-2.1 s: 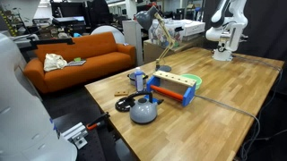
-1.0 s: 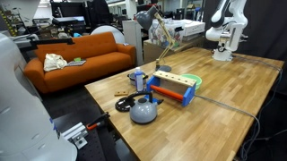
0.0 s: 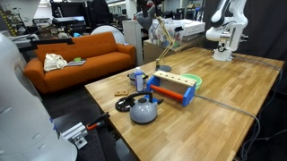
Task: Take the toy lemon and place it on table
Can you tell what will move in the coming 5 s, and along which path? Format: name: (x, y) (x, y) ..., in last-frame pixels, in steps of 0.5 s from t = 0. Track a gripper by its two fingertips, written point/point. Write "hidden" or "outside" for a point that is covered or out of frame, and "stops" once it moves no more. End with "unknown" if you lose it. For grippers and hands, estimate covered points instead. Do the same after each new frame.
gripper: (158, 16)/(146, 17) (151, 23)/(142, 22) (144, 35)/(138, 35) (144, 35)/(138, 35) (135, 38)/(129, 36) (131, 45)/(124, 42) (131, 45)/(125, 42) (129, 51)/(125, 48) (131, 60)/(128, 56) (130, 60)/(128, 56) (130, 64)/(128, 60)

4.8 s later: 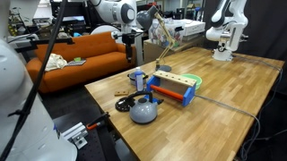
gripper: (129, 63)/(127, 59) (133, 67)/(131, 64) (135, 68)/(133, 65) (135, 69)/(133, 65) (136, 74)/(135, 70) (137, 76)/(136, 73) (137, 77)/(135, 73) (139, 77)/(137, 73) (141, 79)/(139, 75) (141, 79)/(139, 75) (141, 80)/(140, 77)

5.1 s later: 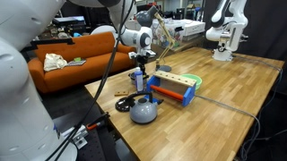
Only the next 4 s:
yellow toy lemon: (143, 77) (142, 77) (140, 72) (139, 61) (125, 60) (113, 73) (112, 83) (113, 84) (114, 85)
gripper: (141, 80)/(140, 77) (140, 79)/(139, 76) (138, 74)/(137, 71) (137, 62)/(136, 60) (122, 62)/(121, 60) (112, 75)/(110, 72) (111, 85)/(109, 83) (112, 86)/(109, 82) (110, 84)/(107, 79)

